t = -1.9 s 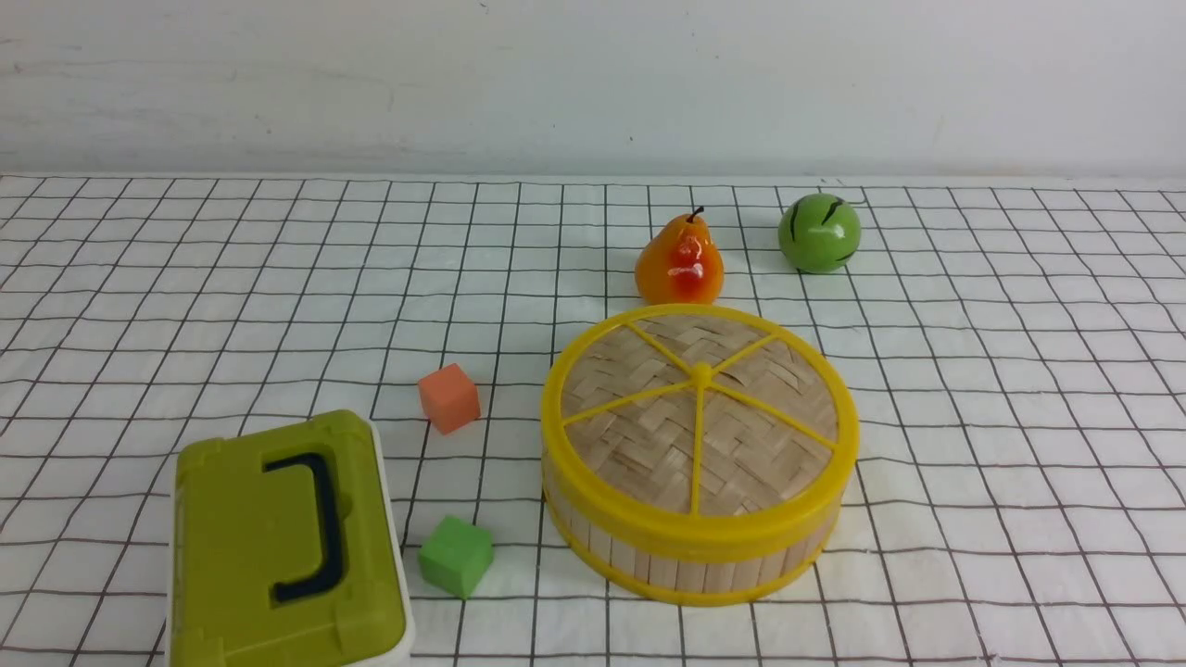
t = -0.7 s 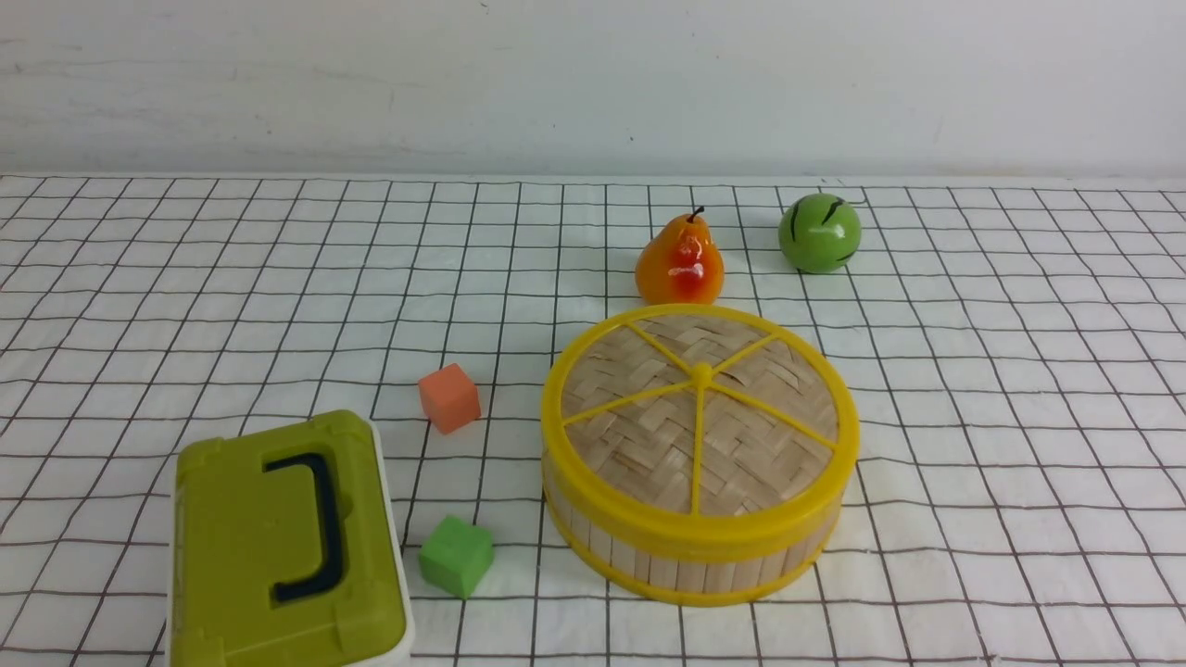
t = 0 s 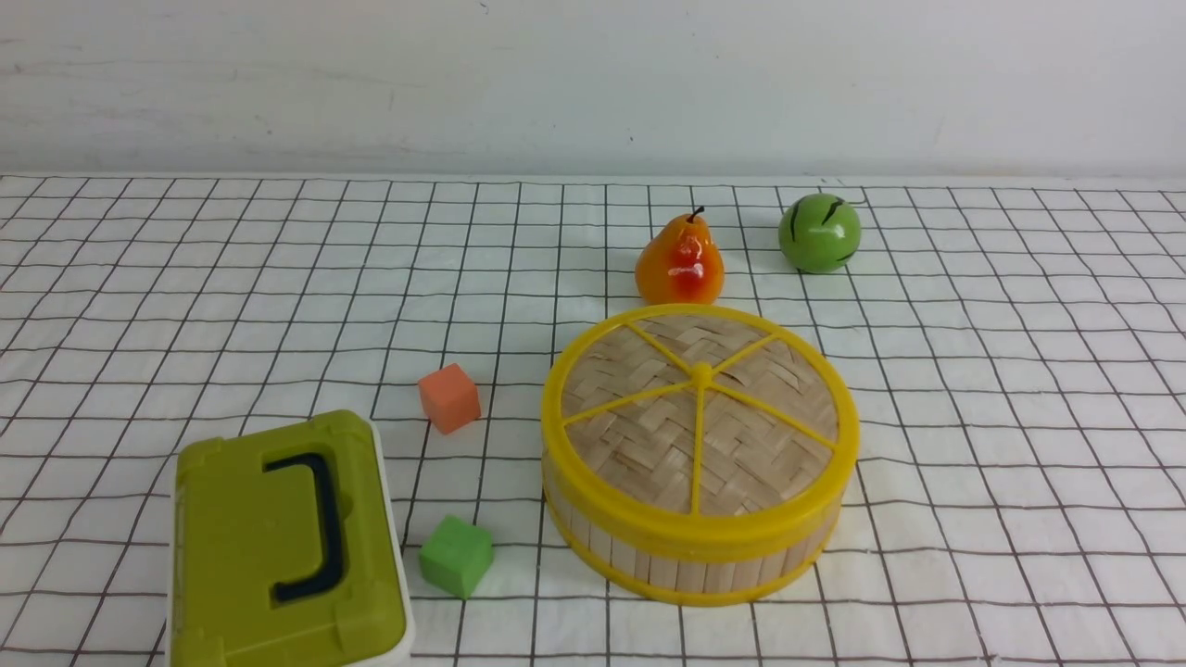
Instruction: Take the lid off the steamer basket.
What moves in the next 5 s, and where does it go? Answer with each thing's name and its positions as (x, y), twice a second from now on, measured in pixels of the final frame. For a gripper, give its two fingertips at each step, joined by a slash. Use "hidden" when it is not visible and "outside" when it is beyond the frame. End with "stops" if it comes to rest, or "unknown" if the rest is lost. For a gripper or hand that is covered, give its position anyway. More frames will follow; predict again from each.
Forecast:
woven bamboo steamer lid with yellow rim: (700, 426) (700, 426) (700, 426) (700, 426) (700, 426) (700, 426) (700, 426) (823, 392) (1101, 306) (1083, 431) (1034, 474)
robot's right gripper: outside outside outside (1045, 483)/(1045, 482) (845, 374)/(856, 360) (686, 355)/(728, 326) (686, 378)/(716, 362) (754, 287)/(770, 278) (1136, 228)/(1159, 221) (1102, 374)/(1122, 372) (1034, 425)/(1052, 424)

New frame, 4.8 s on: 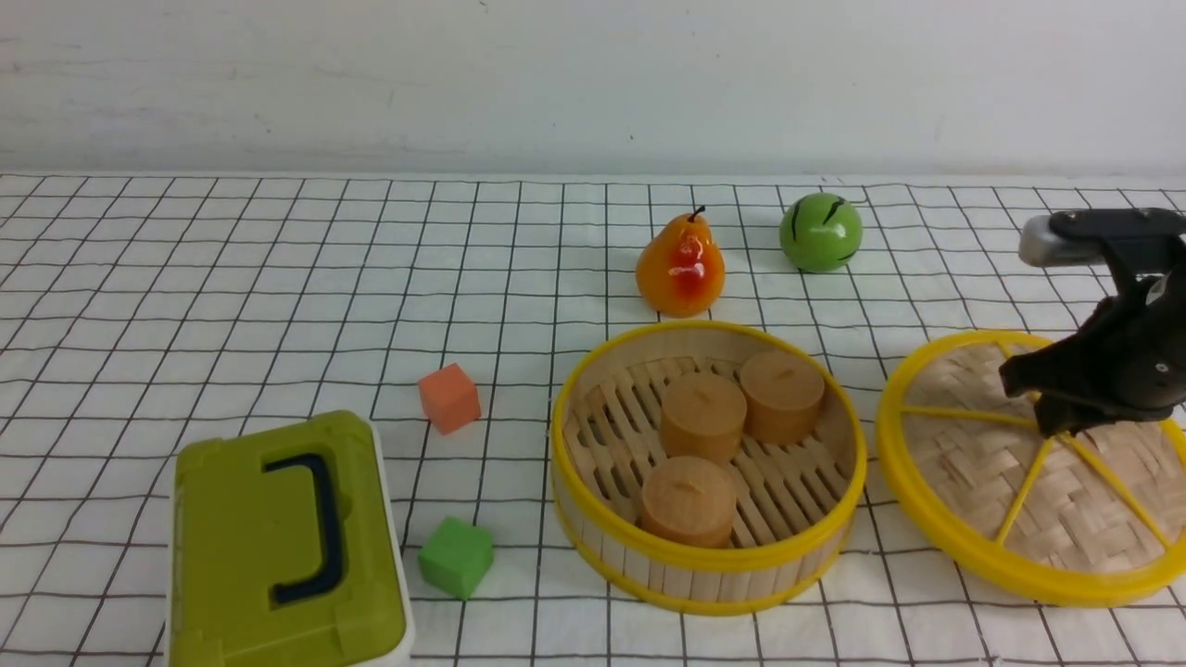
woven bamboo steamer lid with yellow rim: (1040, 465) (1025, 487) stops
robot's right gripper: (1047, 414)/(1065, 413) (1025, 438)/(1047, 436) (1030, 411)/(1074, 411) outside outside outside outside outside outside stops

